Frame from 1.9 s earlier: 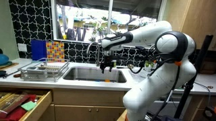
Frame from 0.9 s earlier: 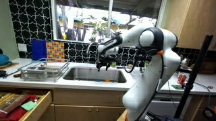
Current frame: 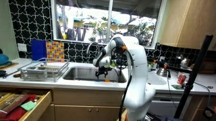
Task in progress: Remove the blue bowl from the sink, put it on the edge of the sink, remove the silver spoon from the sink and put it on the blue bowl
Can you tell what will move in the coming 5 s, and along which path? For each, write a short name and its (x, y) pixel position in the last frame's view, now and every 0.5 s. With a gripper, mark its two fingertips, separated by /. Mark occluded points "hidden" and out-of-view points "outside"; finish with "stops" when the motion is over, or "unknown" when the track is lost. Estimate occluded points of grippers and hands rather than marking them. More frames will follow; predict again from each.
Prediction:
gripper: (105, 77)/(98, 79) (104, 77)/(98, 78) (105, 80)/(99, 82) (108, 81)/(102, 83) (109, 81)/(103, 82) (105, 79)/(99, 80) (105, 81)/(99, 82) (108, 82)/(102, 83) (110, 84)/(104, 85) stops

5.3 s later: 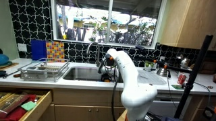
blue bowl: hidden (102, 83) (102, 83) (102, 82) (102, 82) (101, 82) (100, 80) (100, 79) (99, 79) (97, 80) (96, 80)
gripper: (110, 83)/(104, 83) (112, 82)/(106, 83) (110, 82)/(104, 82) (108, 81)/(102, 80) (107, 82)/(103, 81) (105, 83)/(105, 83) (105, 84)/(105, 84) (104, 82)/(103, 82) (103, 80)/(103, 80) (103, 79)/(103, 79) (102, 81)/(101, 81)

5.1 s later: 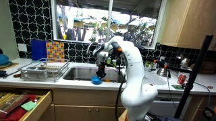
gripper: (101, 81)/(101, 81) (101, 82)/(99, 82) (103, 81)/(98, 80) (104, 76)/(98, 75) (104, 75)/(98, 75) (102, 78)/(98, 78) (102, 78)/(98, 78) (100, 82)/(97, 85) (99, 86)/(95, 89) (98, 87)/(95, 90) (97, 89)/(95, 90)

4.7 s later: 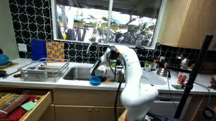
gripper: (97, 88)/(95, 90) (96, 89)/(95, 89) (96, 89)/(95, 90) (95, 90)/(94, 90) (95, 90)/(95, 90) (99, 88)/(98, 88) (100, 87)/(100, 87) (103, 84)/(103, 85) (103, 80)/(103, 80) (99, 75)/(99, 75) (98, 74)/(98, 74)

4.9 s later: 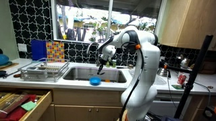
silver spoon: (97, 74) (97, 76) (98, 77) (98, 78) (98, 79) stops
gripper: (98, 74)/(98, 74) (98, 75)/(98, 75) (97, 78)/(97, 78) (99, 78)/(99, 78) (99, 79)/(99, 79) (99, 79)/(99, 79) (97, 78)/(98, 78) (97, 79)/(97, 79) (97, 79)/(97, 80) (97, 77)/(98, 79) (100, 71)/(101, 73)

